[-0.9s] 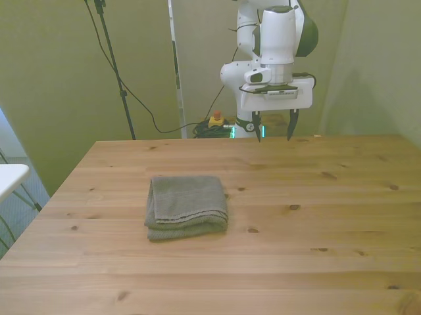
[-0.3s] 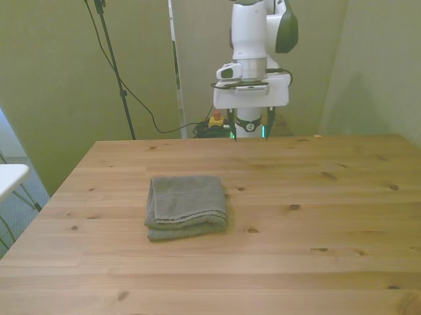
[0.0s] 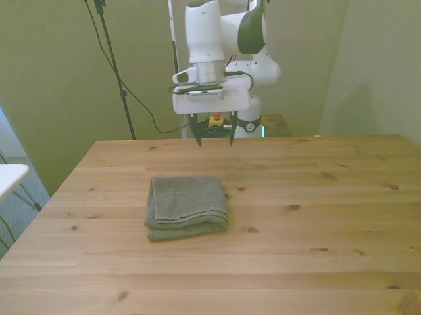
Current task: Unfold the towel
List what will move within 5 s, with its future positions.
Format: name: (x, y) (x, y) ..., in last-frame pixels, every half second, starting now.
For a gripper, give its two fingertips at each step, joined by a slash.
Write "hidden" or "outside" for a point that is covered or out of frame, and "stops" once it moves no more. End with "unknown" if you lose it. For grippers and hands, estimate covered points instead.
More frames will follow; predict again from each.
grey towel: (187, 207) (187, 207) (187, 207) (187, 207) (187, 207) (187, 207) (187, 207) (187, 204) (202, 204) (216, 204) (226, 203)
gripper: (199, 144)/(227, 143) (162, 160)/(186, 157) (156, 175)/(178, 168) (150, 183)/(172, 176) (153, 189)/(176, 181) (160, 193)/(175, 189) (164, 192)/(172, 190) (172, 183)/(172, 183) (212, 182)/(212, 182) (259, 175)/(259, 175) (280, 175)/(280, 175)

